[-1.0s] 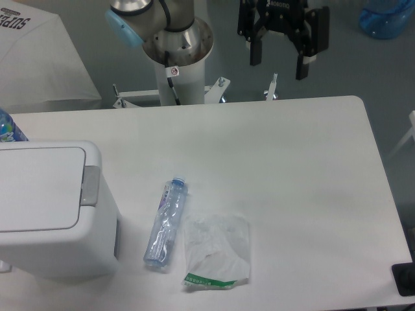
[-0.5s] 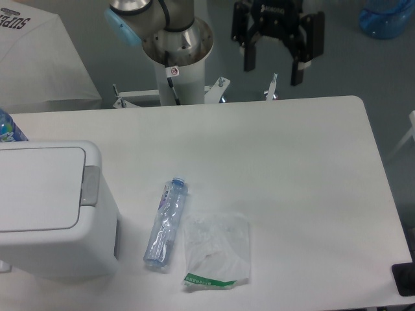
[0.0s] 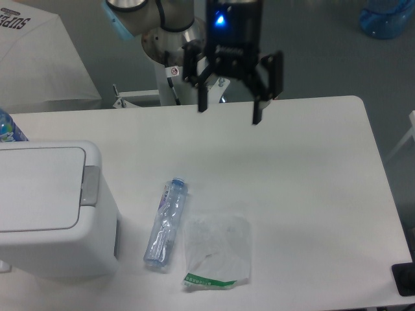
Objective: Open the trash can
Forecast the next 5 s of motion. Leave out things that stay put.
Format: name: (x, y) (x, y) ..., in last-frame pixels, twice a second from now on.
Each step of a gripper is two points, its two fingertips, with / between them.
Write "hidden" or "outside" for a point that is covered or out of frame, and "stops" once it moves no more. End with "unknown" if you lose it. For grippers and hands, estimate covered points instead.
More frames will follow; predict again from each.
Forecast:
gripper: (250, 136)/(197, 125) (197, 177)/(142, 172) (155, 191)/(101, 188) (148, 194)/(96, 193) (145, 198)/(93, 196) (142, 203)/(91, 201) (140, 204)/(89, 203) (140, 204)/(89, 203) (140, 205)/(89, 204) (140, 206)/(89, 205) (139, 205)/(86, 202)

